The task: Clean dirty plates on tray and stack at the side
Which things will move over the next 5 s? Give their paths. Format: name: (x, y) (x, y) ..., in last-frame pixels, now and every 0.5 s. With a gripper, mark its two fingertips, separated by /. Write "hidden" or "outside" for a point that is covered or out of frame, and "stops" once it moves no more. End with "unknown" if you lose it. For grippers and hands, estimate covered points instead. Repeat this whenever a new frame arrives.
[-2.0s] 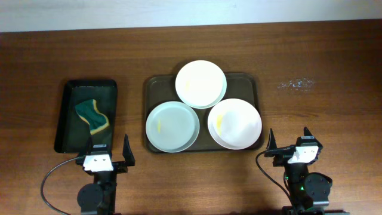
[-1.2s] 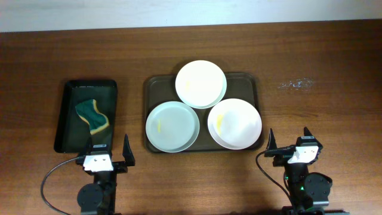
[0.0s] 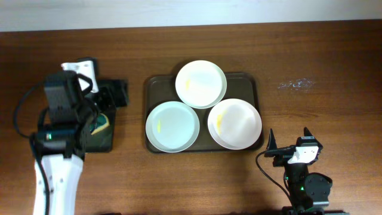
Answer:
green and yellow sponge: (93, 116) (93, 116) (97, 119) (97, 122) (116, 122) (139, 121) (163, 120) (168, 119) (168, 119) (168, 121) (167, 129)
robot's left gripper: (92, 86)/(124, 81) (61, 120)/(84, 100) (84, 118)/(102, 104) (91, 132)/(105, 121) (73, 88)/(73, 88) (83, 93)/(83, 93) (171, 107)/(171, 107) (167, 118)/(167, 118) (167, 118)/(167, 118) (166, 120)/(170, 119) (158, 126)/(173, 126)
robot's right gripper: (272, 130)/(304, 128) (272, 130)/(304, 128) (272, 130)/(304, 128) (272, 130)/(304, 128) (272, 130)/(304, 128) (272, 130)/(304, 128) (272, 130)/(304, 128) (275, 129)/(311, 113) (192, 108)/(202, 106) (194, 119)/(199, 118) (194, 120)/(200, 118)

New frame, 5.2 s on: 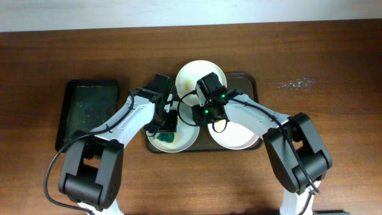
green and yellow sponge: (167, 133) (176, 128) (145, 125) (113, 110) (94, 115) (94, 115) (95, 114) (107, 110) (146, 116) (152, 119) (129, 109)
light blue plate: (173, 127) (173, 127) (174, 115) (185, 88) (173, 122) (270, 66) (283, 83) stops
pale greenish-white plate: (201, 84) (201, 84) (199, 83) (199, 83) (199, 83) (199, 83) (199, 83) (195, 84) (180, 104) (168, 114) (178, 104)
robot's left gripper: (164, 130)/(174, 129) (176, 125)/(176, 125) (145, 109)/(145, 109) (109, 103)/(109, 103) (88, 109)/(88, 109) (88, 109)/(88, 109) (90, 108)/(90, 108) (103, 104)/(103, 104) (158, 106)/(158, 106) (144, 118)/(144, 118) (157, 116)/(157, 116)
robot's right gripper: (193, 120)/(200, 118) (194, 120)/(200, 119) (197, 121)/(197, 121) (194, 78)/(194, 78) (182, 98)/(182, 98) (298, 70)/(299, 70) (271, 67)/(290, 75) (216, 85)/(221, 85) (194, 110)/(194, 110) stops

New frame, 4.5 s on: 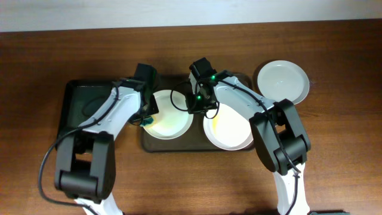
green and yellow sponge: (149, 118) (128, 109) (109, 103) (96, 107) (86, 110) (86, 110) (87, 109) (95, 105) (167, 110) (182, 111) (177, 106)
pale greenish-white plate: (167, 114) (179, 103) (201, 93) (251, 84) (287, 78) (284, 81) stops
pale pinkish-white plate: (230, 124) (230, 124) (230, 124) (230, 124) (230, 124) (230, 124) (226, 124) (208, 123) (188, 115) stops
robot's left gripper: (142, 115)/(142, 115) (152, 117)/(152, 117) (85, 105)/(85, 105) (79, 106)/(79, 106) (79, 106)/(79, 106) (79, 106)/(79, 106) (79, 105)/(79, 105) (85, 101)/(85, 101) (177, 110)/(177, 110) (169, 113)/(169, 113) (185, 114)/(185, 114)
robot's right gripper: (191, 111)/(192, 111) (194, 110)/(194, 110) (197, 68)/(197, 68) (227, 67)/(227, 67) (302, 84)/(321, 93) (244, 126)/(258, 127) (245, 128)/(258, 129) (232, 122)/(242, 124) (211, 111)/(211, 111) (212, 114)/(212, 114) (212, 115)/(212, 115)

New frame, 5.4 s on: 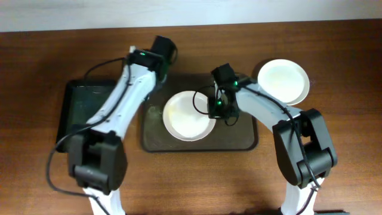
pale pinkish-white plate: (189, 116) (192, 81) (226, 77) (283, 70) (283, 81) stops
robot's left gripper: (137, 87)/(137, 87) (80, 124)/(98, 106) (65, 105)/(88, 83) (65, 105)/(88, 83) (66, 105)/(88, 83) (66, 105)/(88, 83) (66, 105)/(88, 83) (66, 105)/(88, 83) (74, 118)/(100, 100) (85, 131)/(117, 126) (98, 135)/(131, 137)
robot's right gripper: (215, 114)/(215, 114) (199, 69)/(199, 69) (220, 79)/(220, 79) (316, 83)/(318, 84) (272, 125)/(301, 132) (263, 134)/(293, 130) (262, 131)/(294, 121) (272, 129)/(303, 128) stops

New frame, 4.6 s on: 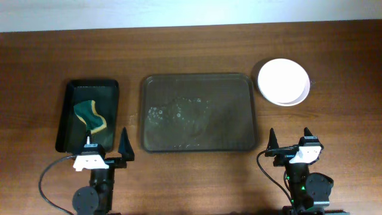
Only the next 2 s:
robot's left gripper: (90, 131)/(123, 128) (96, 136)/(129, 136) (91, 138)/(124, 135) stops

